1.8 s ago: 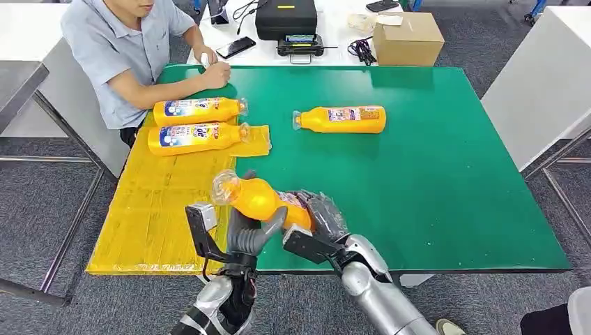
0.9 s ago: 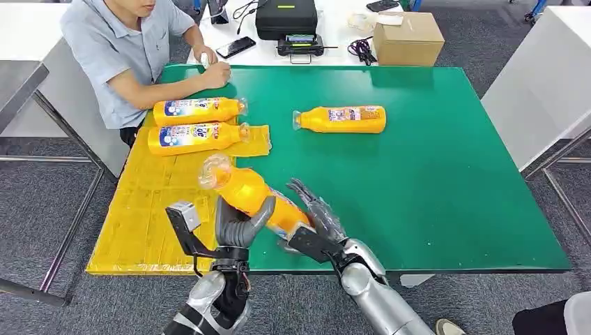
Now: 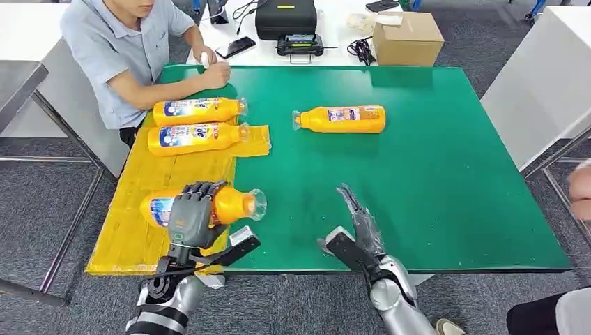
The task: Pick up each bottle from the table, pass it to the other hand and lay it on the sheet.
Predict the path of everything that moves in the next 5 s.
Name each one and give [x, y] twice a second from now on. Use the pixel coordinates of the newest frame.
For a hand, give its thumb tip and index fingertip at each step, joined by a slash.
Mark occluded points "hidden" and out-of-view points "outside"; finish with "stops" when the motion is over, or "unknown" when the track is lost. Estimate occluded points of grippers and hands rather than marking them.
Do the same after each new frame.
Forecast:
orange detergent bottle: [200, 207] [187, 208] [180, 205] [183, 195] [187, 186] [192, 193] [196, 197] [198, 193] [198, 193] [197, 192] [192, 188]
orange detergent bottle: [341, 119] [341, 119] [341, 119] [341, 119] [341, 119] [341, 119] [341, 119] [342, 123] [346, 133] [349, 148] [351, 186]
left robot hand: [224, 225]/[224, 183] [212, 221]/[215, 182] [206, 217]/[209, 180] [208, 213]/[211, 177] [210, 208]/[212, 175] [222, 216]/[233, 179] [230, 221]/[248, 182] [239, 221]/[247, 179] [262, 228]/[244, 175] [280, 235]/[242, 174] [280, 244]/[244, 182]
right robot hand: [319, 242]/[338, 188] [324, 247]/[344, 193] [326, 249]/[348, 196] [327, 247]/[349, 194] [328, 246]/[350, 193] [331, 248]/[354, 196] [334, 252]/[359, 201] [338, 251]/[368, 201] [344, 242]/[385, 195] [351, 236]/[398, 191] [364, 243]/[394, 196]
human hand on the left: [222, 65]/[228, 68] [223, 65]/[229, 68] [224, 66]/[230, 69] [224, 66]/[230, 69] [224, 67]/[231, 69] [223, 66]/[230, 68] [223, 65]/[229, 68] [239, 79]/[245, 84] [280, 115]/[284, 124] [303, 146]/[307, 159] [259, 161]/[260, 179]
second person's hand: [584, 167]/[572, 179] [572, 163]/[557, 176] [565, 160]/[548, 175] outside outside outside outside outside outside outside outside

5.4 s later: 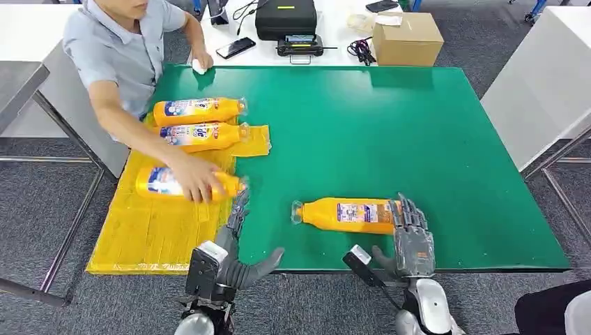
orange detergent bottle: [188, 184] [188, 172] [188, 160] [187, 148] stops
orange detergent bottle: [352, 216] [352, 214] [353, 213] [354, 211] [352, 209] [349, 208] [342, 198] [328, 190] [306, 192] [285, 195] [269, 197]
orange detergent bottle: [197, 138] [195, 133] [194, 129] [193, 124] stops
left robot hand: [281, 251]/[247, 189] [287, 255]/[255, 192] [293, 260]/[264, 195] [299, 265]/[273, 198] [304, 269]/[281, 198] [307, 264]/[282, 194] [281, 240]/[252, 196] [269, 230]/[244, 206] [275, 229]/[250, 202] [276, 221]/[248, 188] [276, 213]/[245, 175]
right robot hand: [375, 249]/[391, 200] [372, 243]/[388, 194] [370, 237]/[386, 189] [368, 231]/[383, 183] [371, 229]/[382, 187] [371, 228]/[377, 192] [360, 227]/[370, 189] [343, 227]/[355, 184] [325, 229]/[333, 185] [309, 232]/[314, 188] [294, 234]/[297, 190]
human hand on the left: [224, 173]/[223, 194] [228, 137]/[229, 152] [231, 101]/[235, 110] [235, 65]/[241, 68] stops
human hand on the right: [196, 63]/[206, 68] [199, 62]/[210, 65] [201, 61]/[214, 62] [204, 60]/[218, 59] [205, 52]/[216, 56] [209, 51]/[220, 54] [212, 49]/[223, 50] stops

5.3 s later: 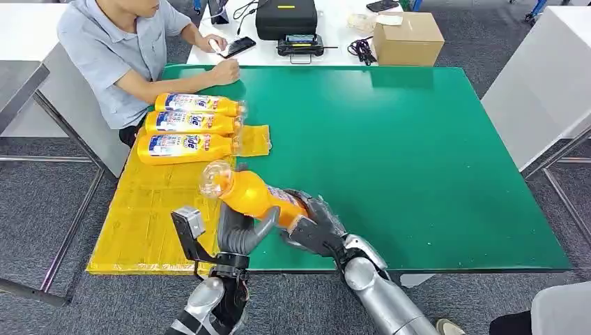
orange detergent bottle: [259, 198] [252, 196] [257, 203] [230, 205] [207, 208] [203, 209] [202, 210] [203, 205] [207, 196] [210, 192] [212, 195]
left robot hand: [276, 208]/[244, 167] [269, 203]/[243, 169] [274, 223]/[267, 179] [252, 229]/[252, 183] [231, 228]/[234, 188] [227, 226]/[231, 189] [227, 223]/[232, 187] [227, 219]/[233, 185] [228, 215]/[234, 182] [232, 217]/[240, 184] [243, 228]/[258, 189]
right robot hand: [284, 236]/[286, 192] [277, 242]/[286, 184] [294, 244]/[305, 188] [319, 247]/[337, 192] [331, 246]/[352, 193] [331, 244]/[350, 192] [329, 244]/[349, 192] [330, 244]/[350, 193] [332, 245]/[352, 195] [334, 248]/[355, 197] [338, 252]/[359, 202]
human hand on the right: [211, 49]/[224, 47] [209, 51]/[221, 53] [207, 52]/[217, 55] [205, 52]/[215, 56] [206, 52]/[217, 54] [206, 52]/[217, 55] [205, 53]/[216, 58] stops
second person's hand: outside outside outside [587, 155]/[577, 167] [578, 155]/[566, 169] [570, 158]/[556, 175] [567, 165]/[553, 182] outside outside outside outside

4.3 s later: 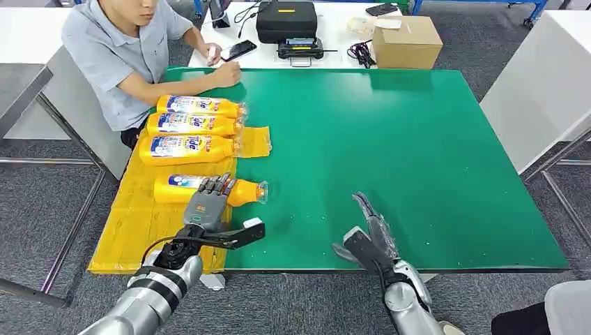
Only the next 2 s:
left robot hand: [228, 212]/[235, 180] [237, 226]/[248, 190] [252, 231]/[272, 189] [267, 237]/[267, 187] [281, 242]/[263, 185]
right robot hand: [333, 246]/[354, 195] [336, 250]/[357, 200] [341, 255]/[362, 205] [345, 248]/[375, 200] [348, 241]/[389, 195]
human hand on the left: [233, 64]/[239, 68] [232, 63]/[238, 67] [232, 61]/[238, 65] [221, 38]/[228, 42] [211, 15]/[218, 19]
human hand on the right: [208, 56]/[214, 62] [206, 55]/[214, 61] [204, 53]/[214, 59] [200, 57]/[211, 61] [196, 60]/[207, 62]

